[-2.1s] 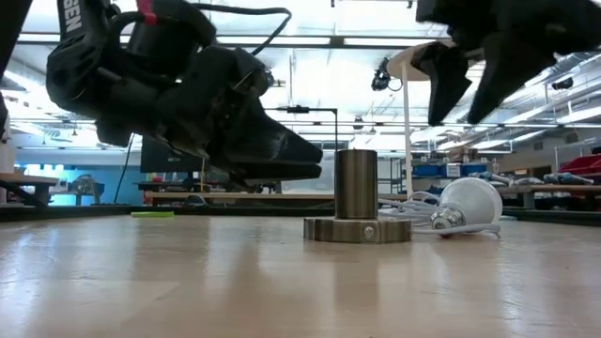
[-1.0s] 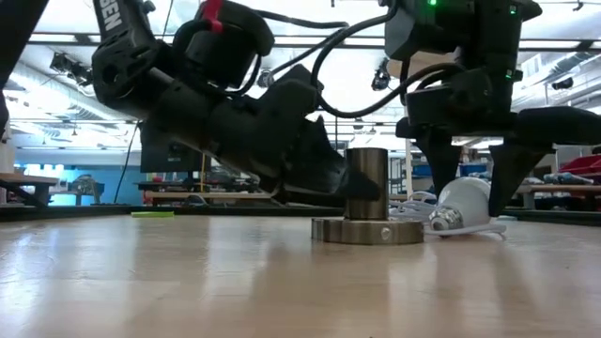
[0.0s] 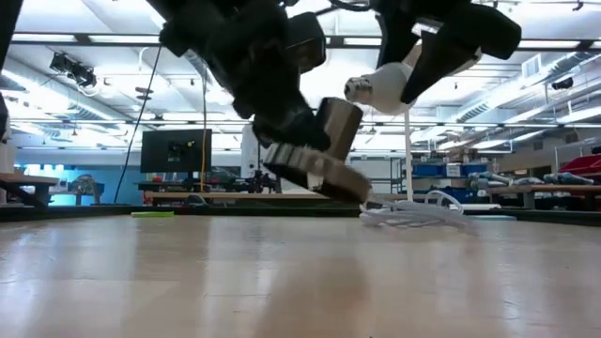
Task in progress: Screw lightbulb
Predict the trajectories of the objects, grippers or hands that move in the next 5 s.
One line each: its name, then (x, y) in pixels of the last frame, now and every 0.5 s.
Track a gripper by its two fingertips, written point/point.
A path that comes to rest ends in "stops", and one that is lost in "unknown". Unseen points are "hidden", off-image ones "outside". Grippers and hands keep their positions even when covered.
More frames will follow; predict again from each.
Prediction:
metal lamp socket with round base: (324, 155) (328, 130) (332, 106) (334, 85) (330, 75) (331, 77) (330, 84) (337, 82) (350, 79) (356, 88) (356, 92)
white lightbulb: (388, 88) (386, 63) (384, 37) (381, 16) (376, 12) (374, 12) (373, 17) (371, 15) (371, 11) (373, 14) (373, 16)
coiled white power cord: (415, 211) (431, 210) (448, 209) (461, 207) (460, 207) (461, 207) (461, 207) (462, 207) (461, 207) (455, 206) (450, 206)
robot's left gripper: (325, 159)/(325, 148) (357, 85)/(352, 50) (352, 78)/(345, 42) (343, 92)/(334, 58) (343, 79)/(333, 43) (345, 85)/(337, 50) (341, 92)/(333, 57) (344, 88)/(336, 54) (356, 84)/(348, 54) (362, 96)/(357, 71) (355, 104)/(348, 79)
robot's right gripper: (403, 101)/(379, 83) (392, 64)/(363, 31) (393, 46)/(363, 7) (401, 43)/(369, 2) (392, 41)/(356, 1) (392, 44)/(356, 6) (393, 45)/(354, 5) (390, 46)/(351, 4) (385, 41)/outside (388, 34)/outside (388, 44)/(353, 2)

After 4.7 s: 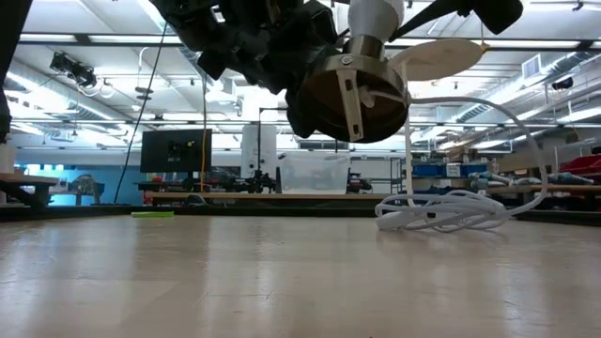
metal lamp socket with round base: (356, 93) (356, 92) (355, 91) (355, 89) (355, 86) (352, 95) (352, 97) (352, 102) (351, 110) (350, 119) (349, 123)
white lightbulb: (375, 17) (373, 16) (371, 14) (369, 13) (368, 11) (373, 17) (377, 19) (382, 22) (388, 30) (394, 38) (471, 98)
robot's left gripper: (359, 98)/(354, 72) (353, 102)/(345, 77) (357, 98)/(349, 74) (361, 93)/(354, 69) (360, 93)/(353, 68) (358, 98)/(351, 74) (359, 97)/(353, 73) (358, 97)/(351, 72) (353, 112)/(348, 90) (348, 127)/(343, 109) (353, 126)/(350, 112)
robot's right gripper: (390, 39)/outside (387, 44)/(350, 2) (390, 45)/(351, 3) (382, 40)/outside (383, 36)/outside (385, 37)/outside (393, 43)/(358, 1) (395, 45)/(360, 4) (398, 47)/(363, 10) (395, 58)/(358, 28) (389, 69)/(359, 56)

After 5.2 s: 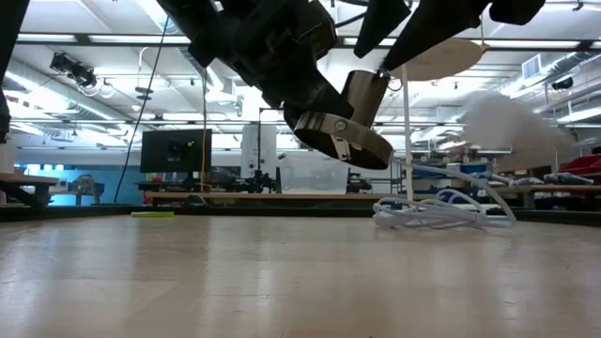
metal lamp socket with round base: (348, 124) (328, 160) (311, 170) (311, 166) (313, 164) stops
coiled white power cord: (439, 208) (434, 213) (428, 213) (418, 210) stops
robot's left gripper: (352, 127)/(349, 114) (336, 159)/(332, 149) (311, 177)/(307, 169) (313, 172)/(311, 166) (314, 169)/(313, 164) (315, 168)/(315, 161) stops
robot's right gripper: (386, 69)/(358, 56) (480, 101)/(453, 104) outside outside outside outside outside outside outside outside outside

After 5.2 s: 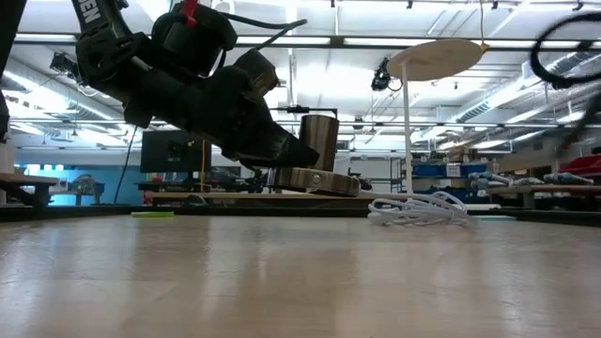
white lightbulb: hidden hidden (599, 207) (593, 207) (582, 207) (582, 207) (584, 207) (586, 207) (513, 159) (441, 111) (356, 58)
robot's right gripper: outside outside outside outside outside (564, 183)/(570, 171) (574, 199)/(567, 186) (599, 220)/(581, 204) outside/(580, 208) (450, 138)/(456, 143) (323, 15)/(340, 49)

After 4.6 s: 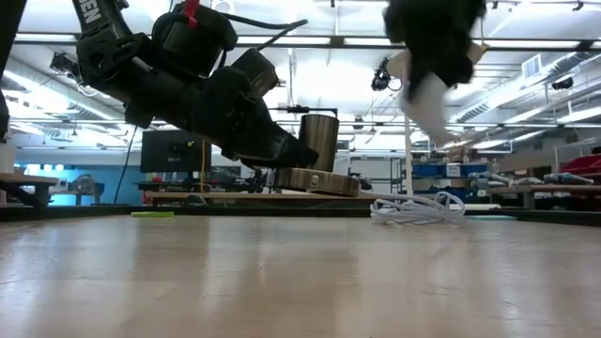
metal lamp socket with round base: (316, 162) (318, 154) (322, 149) (323, 147) (321, 151) (324, 143) stops
white lightbulb: (426, 101) (339, 47) (335, 55) (331, 61) (330, 70) (329, 63) stops
robot's left gripper: (316, 165)/(315, 159) (320, 158)/(319, 151) (323, 153)/(322, 144) (324, 150)/(323, 140) (322, 156)/(320, 148) (323, 154)/(322, 145) (326, 145)/(325, 136) stops
robot's right gripper: (410, 104)/(422, 117) (319, 28)/(337, 59) (315, 39)/(332, 66) (316, 38)/(333, 64) (312, 70)/(329, 89) (309, 67)/(328, 88) (310, 66)/(332, 91) (321, 29)/(336, 61) (343, 6)/(343, 35) (341, 24)/(335, 51) (343, 37)/(326, 65)

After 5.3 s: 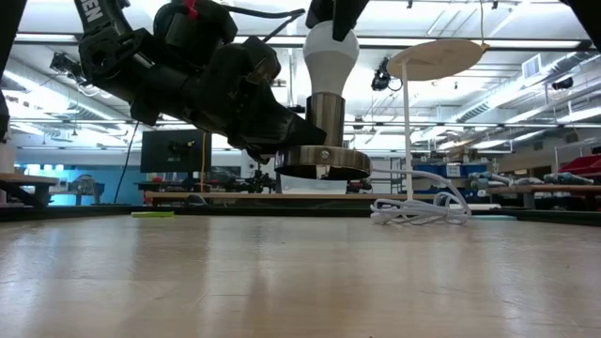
robot's right gripper: (340, 38)/(325, 64) (334, 41)/(330, 66) (321, 46)/(344, 71) (316, 43)/(350, 73) (314, 41)/(345, 74) (314, 43)/(340, 74) (315, 41)/(342, 75) (313, 41)/(342, 76) (326, 34)/(335, 72) (343, 40)/(321, 64) (341, 41)/(319, 61)

